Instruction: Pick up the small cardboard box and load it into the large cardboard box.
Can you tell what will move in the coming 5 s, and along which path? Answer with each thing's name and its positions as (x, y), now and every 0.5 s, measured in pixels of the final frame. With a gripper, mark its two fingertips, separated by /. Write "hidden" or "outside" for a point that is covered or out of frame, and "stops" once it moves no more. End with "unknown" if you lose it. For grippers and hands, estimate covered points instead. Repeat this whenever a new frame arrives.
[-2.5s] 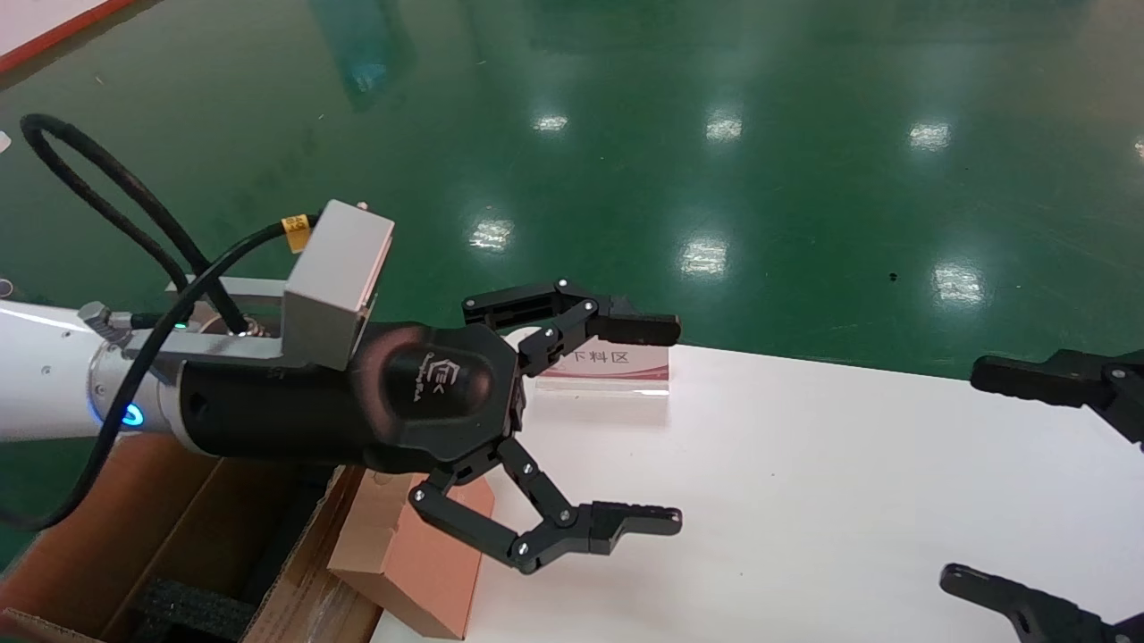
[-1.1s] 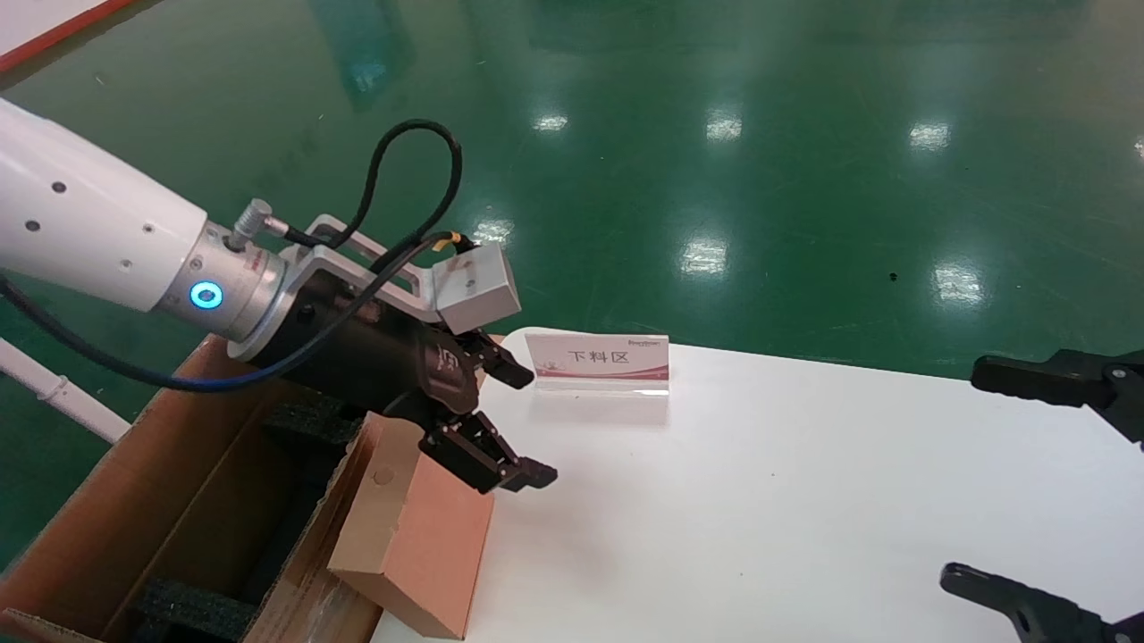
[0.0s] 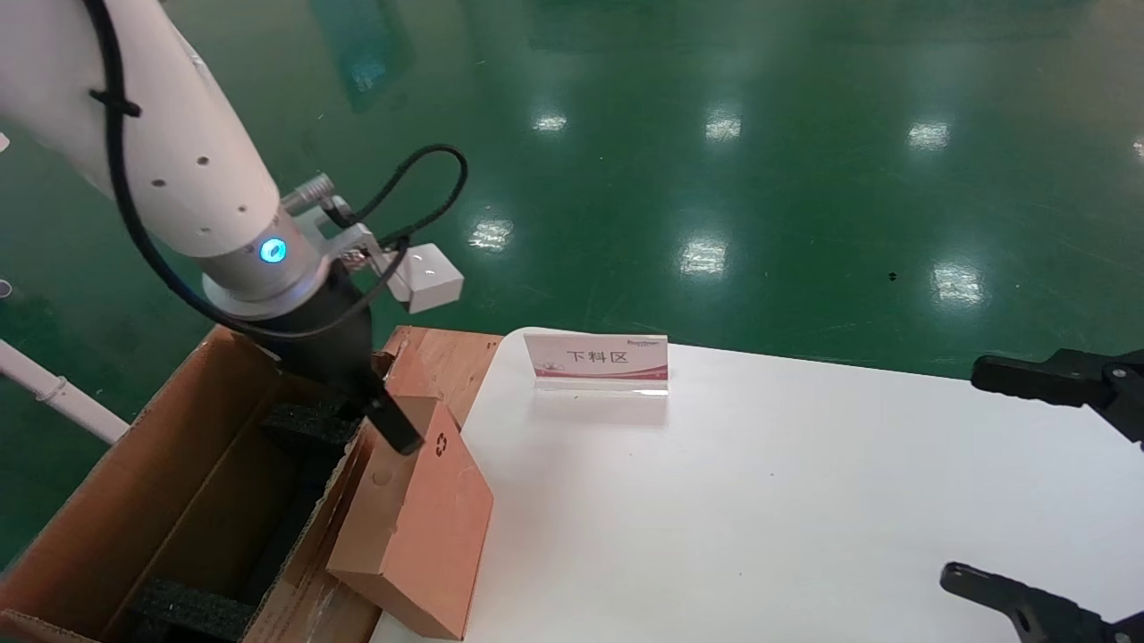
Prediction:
robot's left gripper: (457, 439)/(422, 378) (483, 431)/(443, 376) (476, 430)/(434, 377) (466, 441)/(422, 390) (470, 464)/(424, 411) (463, 465)/(416, 413) (461, 465)/(411, 414) (459, 474)/(409, 423) (305, 530)/(263, 474) (274, 572)/(241, 507) (332, 550)/(301, 483)

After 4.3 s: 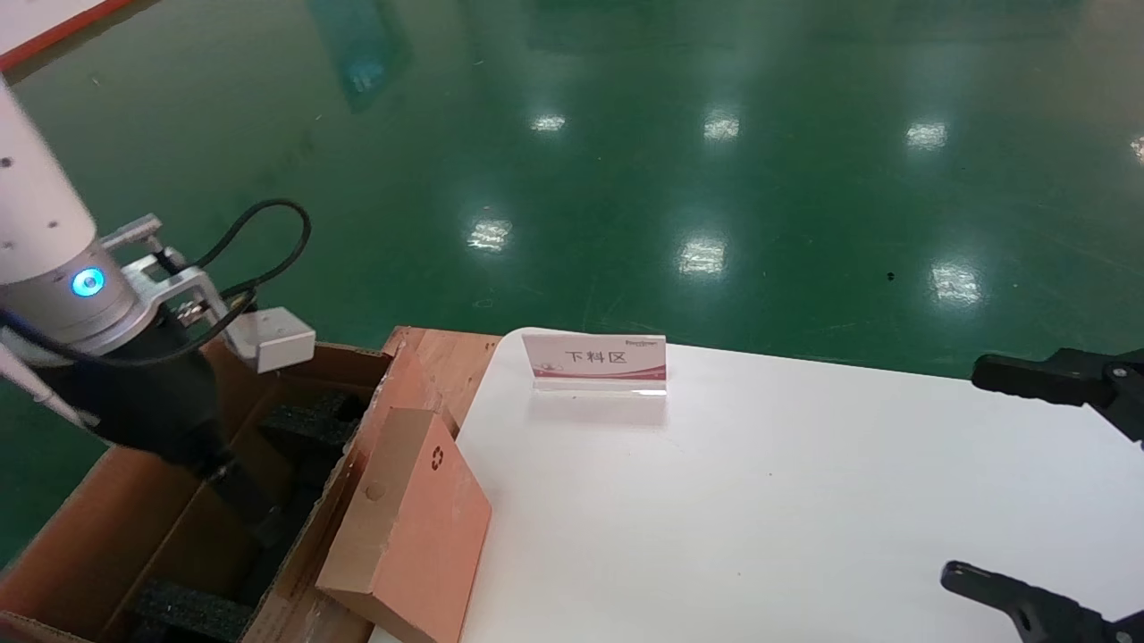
small cardboard box: (408, 529) (409, 529) (409, 529) (409, 529) (402, 529) (400, 529) (396, 529) (353, 450) (301, 351) (248, 252) (185, 353)
robot's left gripper: (263, 574)/(228, 511) (305, 559)/(274, 493) (368, 541)/(337, 476) (403, 530)/(370, 469) (408, 532)/(375, 472) (407, 531)/(374, 471) (406, 528)/(378, 477) (404, 515)/(388, 486) (408, 375)/(398, 362) (243, 247)/(233, 236) (157, 338)/(147, 330)
robot's right gripper: outside/(1137, 432) outside/(1137, 432) outside/(1137, 432) outside/(1137, 432) outside/(1137, 432) outside/(1135, 433) (1110, 631)/(1114, 444) (1077, 571)/(1082, 475) (1068, 530)/(1069, 505) stops

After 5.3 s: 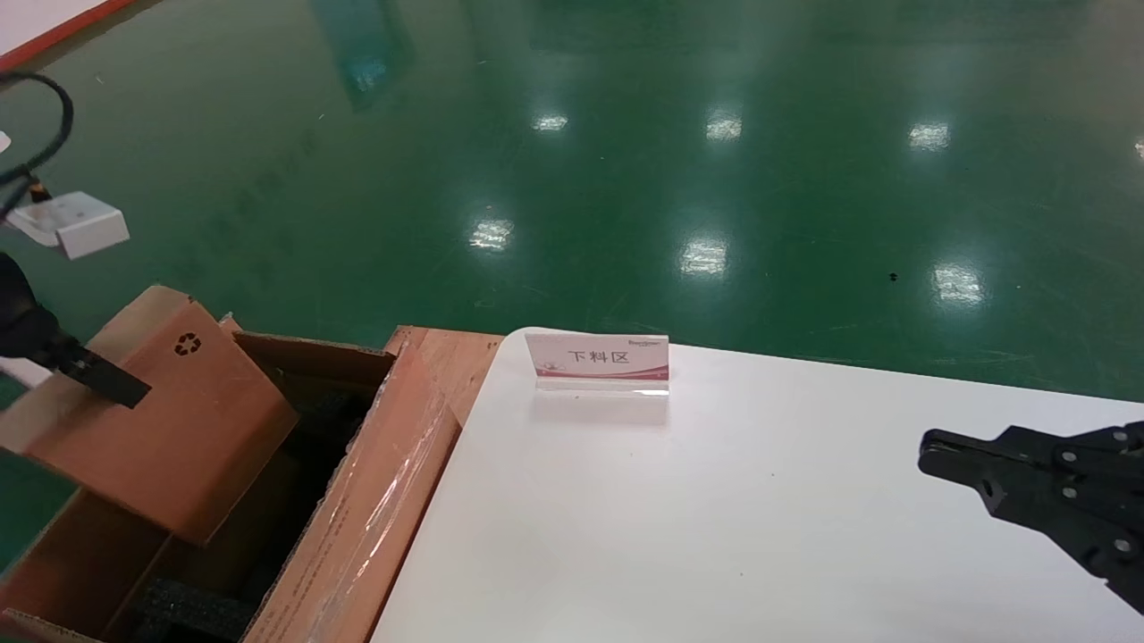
small cardboard box: (147, 414) (147, 446) (137, 453) (147, 459) (154, 475) (164, 480) (203, 502) (234, 518) (259, 530) stops
robot's left gripper: (164, 373)/(155, 366) (167, 407)/(157, 401) (151, 414)/(141, 407) (160, 418)/(150, 412) (159, 435)/(149, 429) (161, 436)/(148, 428) (174, 431)/(145, 414) (269, 350)/(225, 319) (350, 292)/(304, 254) (470, 331)/(437, 278) (589, 394)/(567, 316)
robot's right gripper: (1067, 523)/(1068, 512) (1070, 544)/(1072, 493) (1092, 601)/(1096, 458) outside/(1128, 436) outside/(1138, 432) stops

